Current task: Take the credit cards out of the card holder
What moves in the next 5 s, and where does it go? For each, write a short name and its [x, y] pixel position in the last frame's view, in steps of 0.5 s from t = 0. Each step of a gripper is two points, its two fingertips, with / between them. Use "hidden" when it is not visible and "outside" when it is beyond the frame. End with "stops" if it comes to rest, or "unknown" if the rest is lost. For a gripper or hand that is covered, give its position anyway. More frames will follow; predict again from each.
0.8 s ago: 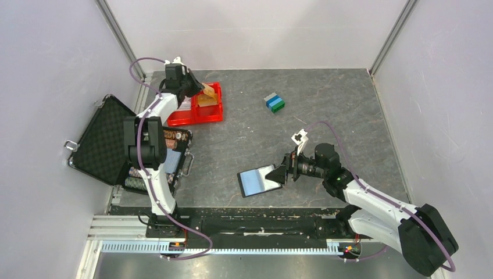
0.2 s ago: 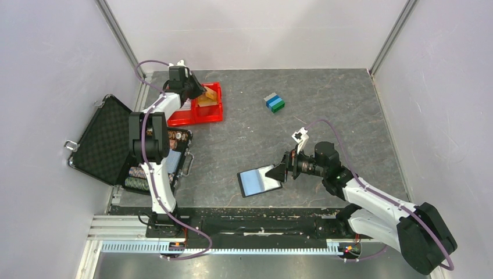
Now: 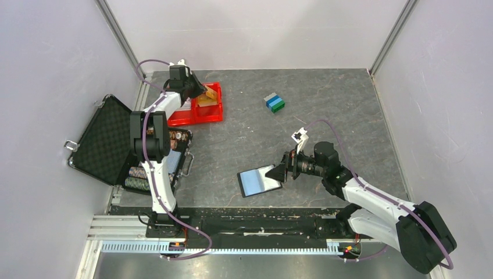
robot's left gripper: [206, 89]/[206, 89] [205, 86]/[205, 86] [207, 89]/[208, 88] [208, 91]/[209, 91] [203, 96]/[204, 95] [207, 91]/[208, 90] [221, 126]/[224, 125] [199, 149]/[208, 148] [194, 150]/[205, 149] stops
robot's right gripper: [266, 174]/[276, 167] [266, 173]/[276, 166] [266, 173]/[276, 166] [265, 171]/[275, 165] [266, 171]/[276, 164] [268, 170]/[279, 165] [262, 177]/[276, 171] [244, 183]/[261, 174] [244, 184]/[261, 175] [247, 181]/[254, 177] [248, 181]/[259, 177]

